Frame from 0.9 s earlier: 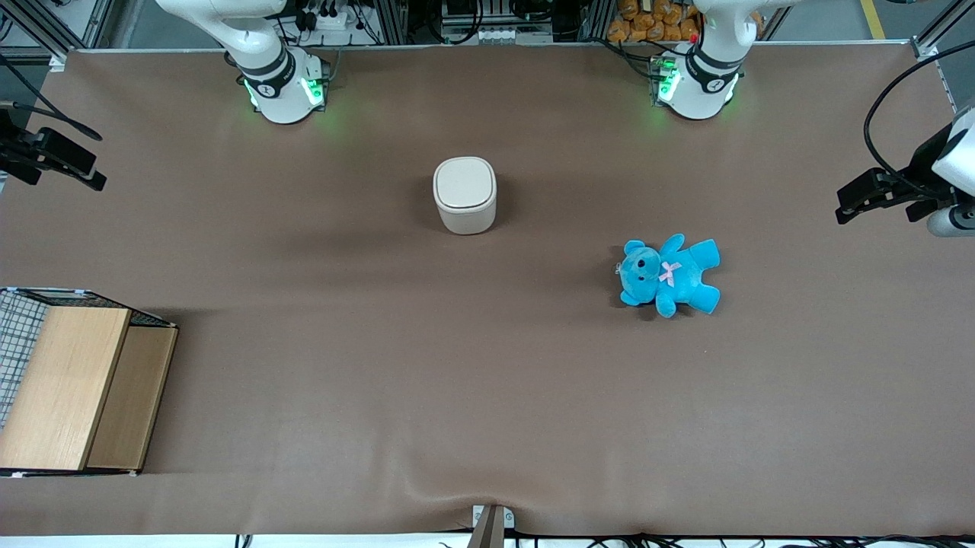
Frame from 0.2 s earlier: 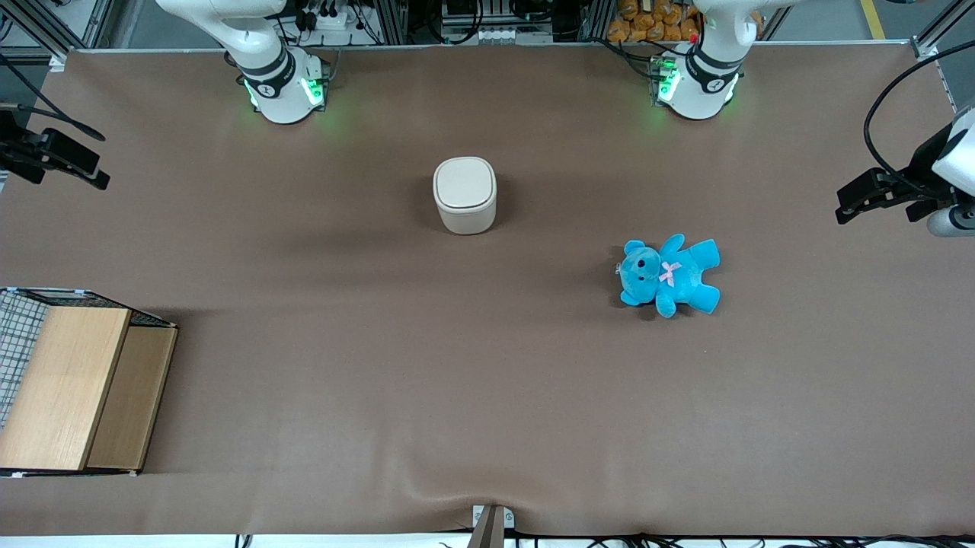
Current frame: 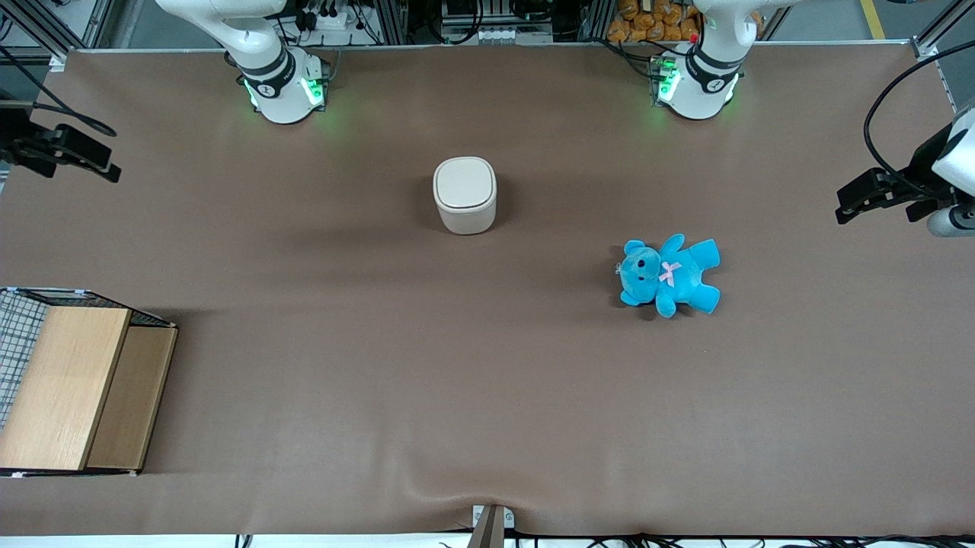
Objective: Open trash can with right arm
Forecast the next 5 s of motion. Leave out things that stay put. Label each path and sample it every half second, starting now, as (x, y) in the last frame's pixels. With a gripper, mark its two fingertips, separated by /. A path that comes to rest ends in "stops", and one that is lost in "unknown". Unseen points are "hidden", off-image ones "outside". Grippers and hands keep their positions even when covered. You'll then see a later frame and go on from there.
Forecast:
gripper: (57, 173)/(117, 177) (105, 170)/(165, 171) (192, 172)/(251, 171) (279, 169)/(335, 169) (374, 170)/(385, 169) (440, 166)/(440, 165) (436, 182)/(437, 182) (438, 185)/(438, 185) stops

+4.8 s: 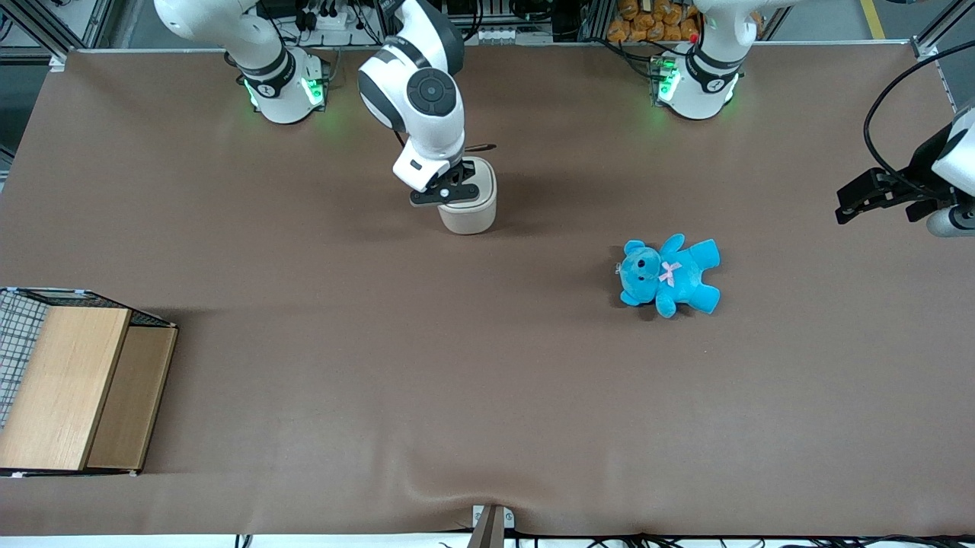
gripper: (445, 188)/(445, 188) (459, 165)/(459, 165) (444, 156)/(469, 156) (362, 172)/(414, 182) (288, 195)/(339, 208) (204, 216)/(257, 222) (92, 188)/(151, 187) (48, 139)/(112, 139) (40, 158)/(104, 160) stops

